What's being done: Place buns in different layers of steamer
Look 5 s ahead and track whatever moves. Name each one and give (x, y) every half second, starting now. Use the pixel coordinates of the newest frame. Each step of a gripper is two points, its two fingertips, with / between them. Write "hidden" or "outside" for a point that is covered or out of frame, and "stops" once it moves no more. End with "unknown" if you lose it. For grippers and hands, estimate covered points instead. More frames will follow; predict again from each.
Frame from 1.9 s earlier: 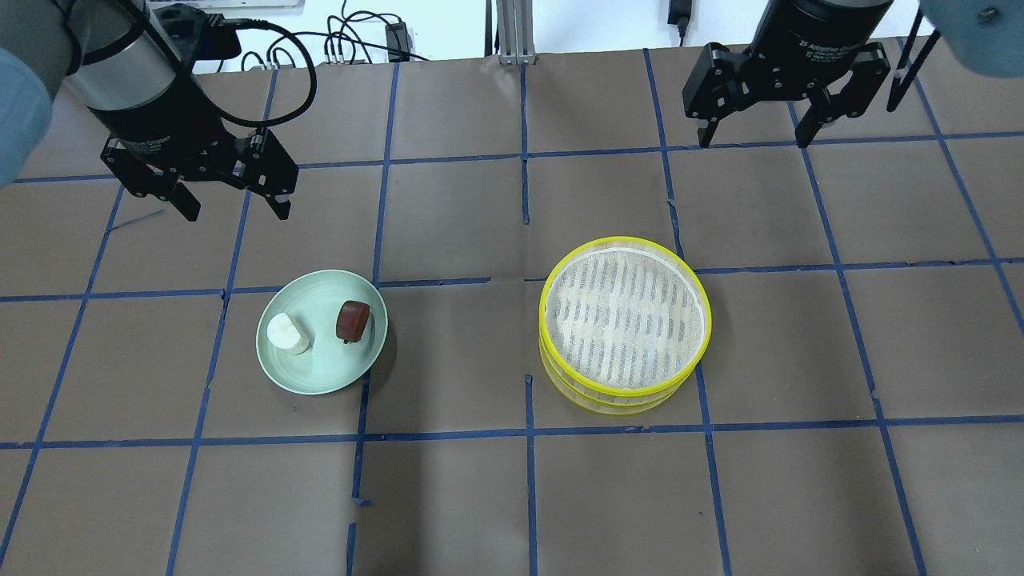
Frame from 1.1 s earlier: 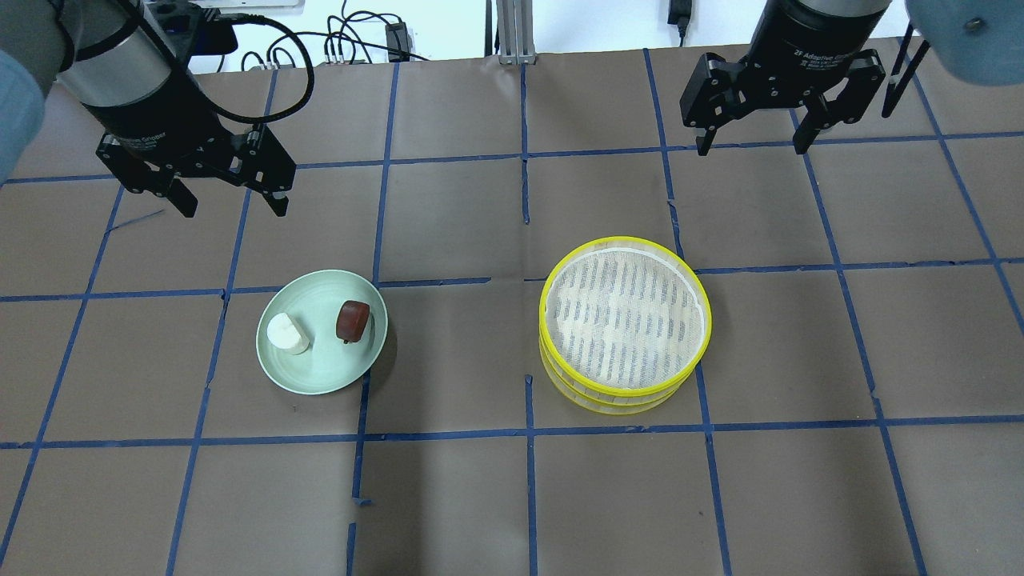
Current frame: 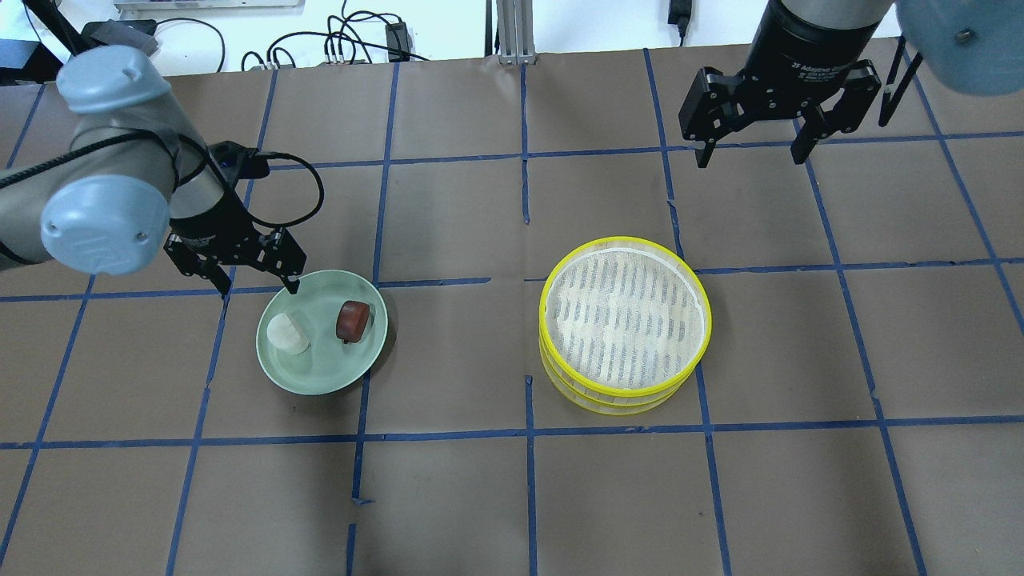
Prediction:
white bun: (288, 333) (288, 333) (288, 333) (289, 333) (292, 334) (299, 293) (337, 241) (398, 241) (521, 251) (596, 278) (646, 296)
yellow-rimmed steamer layer: (624, 320) (624, 320) (624, 320) (624, 320) (624, 320) (626, 312) (635, 292) (721, 263) (808, 266) (814, 267) (804, 266)
robot's left gripper: (230, 289)/(293, 288) (248, 311)/(306, 308) (246, 320)/(303, 315) (261, 336)/(313, 328) (282, 331)/(302, 328) (275, 282)/(283, 281) (332, 236)/(337, 235) (390, 237)/(395, 236) (512, 249)/(518, 247) (585, 282)/(590, 279) (569, 288)/(620, 260)
robot's right gripper: (704, 158)/(791, 157) (692, 196)/(773, 192) (682, 258)/(752, 252) (677, 294)/(738, 288) (684, 296)/(728, 292) (705, 293)/(711, 293) (716, 279)/(722, 279) (809, 256)/(815, 256) (897, 264)/(903, 264) (907, 265)/(914, 265) (906, 265)/(912, 265)

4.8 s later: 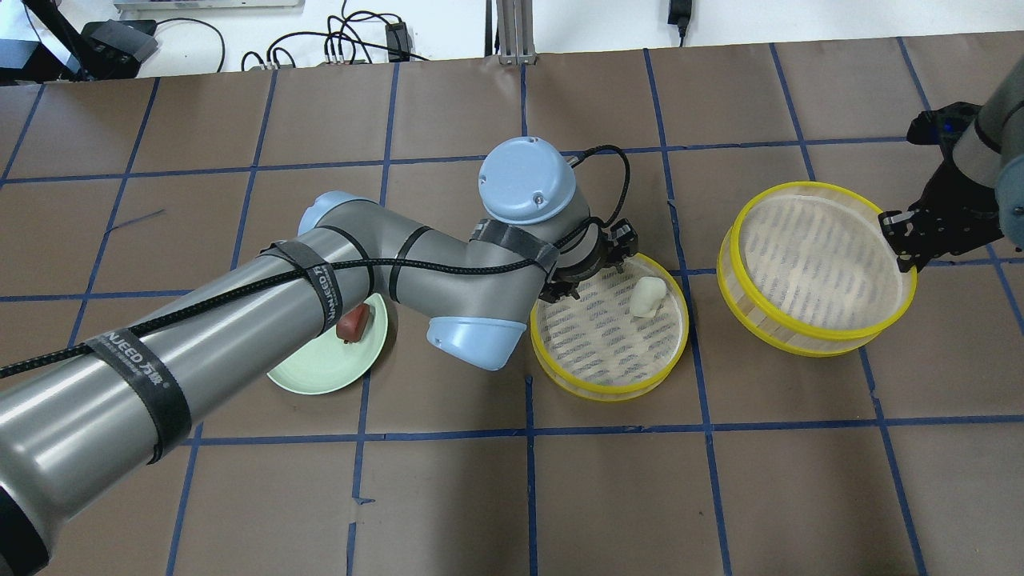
brown bun: (352, 322) (352, 322) (352, 322) (352, 322) (352, 322) (350, 322) (348, 322) (346, 311) (341, 284) (341, 262) (371, 243)
yellow-rimmed steamer layer: (818, 267) (775, 263) (712, 263) (642, 278) (619, 293) (615, 297) (612, 300) stops
robot's left gripper: (579, 291)/(615, 269) (504, 249)/(567, 240) (341, 221)/(402, 222) (294, 269)/(352, 265) (301, 303)/(358, 298) (312, 322)/(367, 315) (320, 324)/(370, 317) (343, 318)/(351, 316) (334, 275)/(339, 274) (354, 245)/(360, 244) (368, 238)/(373, 237)
robot's right gripper: (907, 265)/(913, 265) (895, 262)/(902, 262) (795, 249)/(802, 248) (712, 264)/(719, 264) (701, 273)/(707, 273) (700, 279)/(706, 279) (695, 279)/(701, 278) (688, 281)/(694, 280) (689, 281)/(695, 280) (690, 287)/(696, 286) (680, 289)/(708, 283)

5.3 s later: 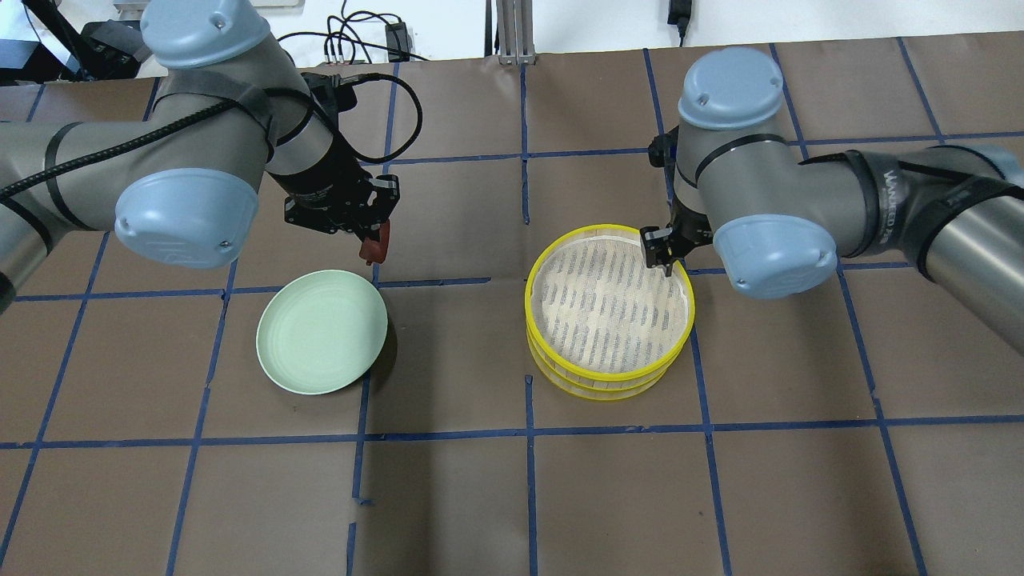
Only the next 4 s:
brown bun: (374, 243) (411, 247) (516, 261) (557, 263) (599, 265) (592, 273) (558, 283) stops
robot's left gripper: (370, 238)/(375, 237) (399, 243)/(404, 241) (513, 256)/(518, 253) (587, 269)/(592, 266) (574, 284)/(616, 260) (564, 284)/(624, 251) (525, 260)/(589, 237) (369, 213)/(436, 204) (238, 222)/(316, 208)
robot's right gripper: (675, 269)/(724, 260) (695, 199)/(773, 188) (703, 151)/(790, 146) (702, 153)/(788, 148) (705, 151)/(792, 147) stops

